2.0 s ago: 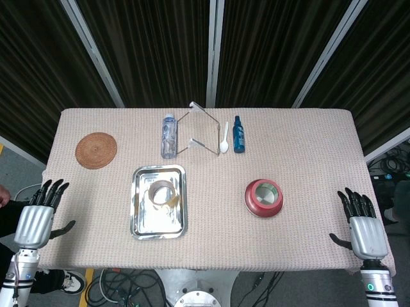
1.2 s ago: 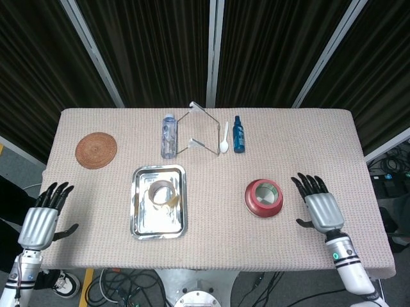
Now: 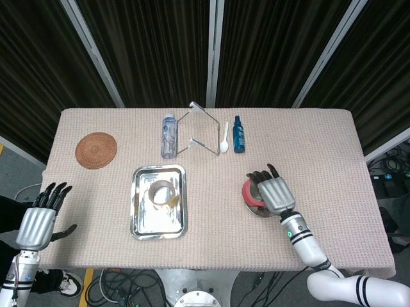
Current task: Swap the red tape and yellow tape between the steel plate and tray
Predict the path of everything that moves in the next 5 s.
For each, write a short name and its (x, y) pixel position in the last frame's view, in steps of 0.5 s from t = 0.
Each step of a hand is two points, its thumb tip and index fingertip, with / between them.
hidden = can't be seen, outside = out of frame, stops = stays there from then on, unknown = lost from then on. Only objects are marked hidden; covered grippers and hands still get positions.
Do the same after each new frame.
red tape roll: (258, 192) (215, 206) (212, 210) stops
yellow tape roll: (162, 194) (162, 194) (162, 194) (162, 194) (162, 194) (163, 194) (171, 190) (197, 177) (208, 170) stops
left robot hand: (77, 225)/(72, 186) (74, 226)/(69, 187) (74, 226)/(69, 187) (107, 213)/(111, 174) (150, 210)/(165, 173) (158, 211)/(173, 177) (166, 203)/(178, 176) (189, 190)/(209, 165) (198, 185)/(219, 159) (191, 198)/(216, 173) (196, 231)/(229, 210)
right robot hand: (258, 209)/(247, 175) (220, 221)/(201, 191) (217, 228)/(193, 194) (260, 207)/(250, 164) (313, 201)/(322, 154) (322, 200)/(334, 154) (328, 200)/(343, 154) (338, 200)/(359, 155) (340, 201)/(361, 156) (341, 200)/(363, 155) (348, 200)/(372, 155)

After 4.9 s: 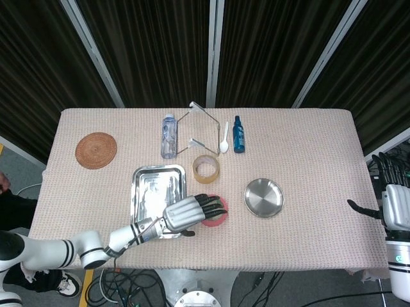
red tape roll: (212, 210) (212, 210) (212, 210) (209, 204) (169, 192) (159, 193) stops
left robot hand: (195, 233)/(227, 212) (200, 223)/(233, 205) (199, 221)/(227, 205) (195, 215)/(219, 199) (158, 207)/(175, 183) (140, 210)/(157, 180) (98, 211)/(103, 176) (68, 213)/(63, 174) (60, 215)/(50, 176) (60, 216)/(51, 178) (61, 217)/(51, 180)
right robot hand: (348, 200)/(372, 155) (349, 200)/(373, 155) (350, 200)/(375, 155) (350, 200)/(375, 155) (341, 200)/(363, 155) (326, 199)/(341, 154) (273, 194)/(264, 154) (230, 191)/(206, 156) (208, 187)/(182, 160) (206, 184)/(186, 161) (205, 184)/(188, 161)

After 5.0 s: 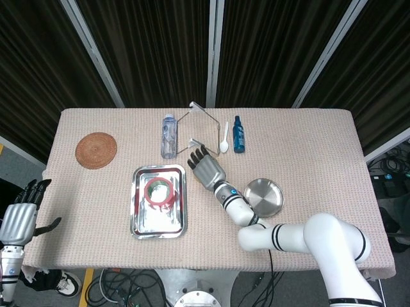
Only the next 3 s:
yellow tape roll: (206, 169) hidden hidden (238, 186) (258, 194) (265, 195) (265, 195)
left robot hand: (61, 217)/(51, 180) (61, 219)/(52, 181) (63, 219)/(54, 180) (67, 218)/(59, 180) (69, 219)/(62, 180) (67, 218)/(59, 180) (63, 218)/(56, 180)
right robot hand: (205, 184)/(188, 161) (206, 184)/(187, 160) (215, 188)/(195, 161) (239, 199)/(220, 168) (258, 207)/(242, 177) (274, 211)/(263, 178) (313, 227)/(316, 183)

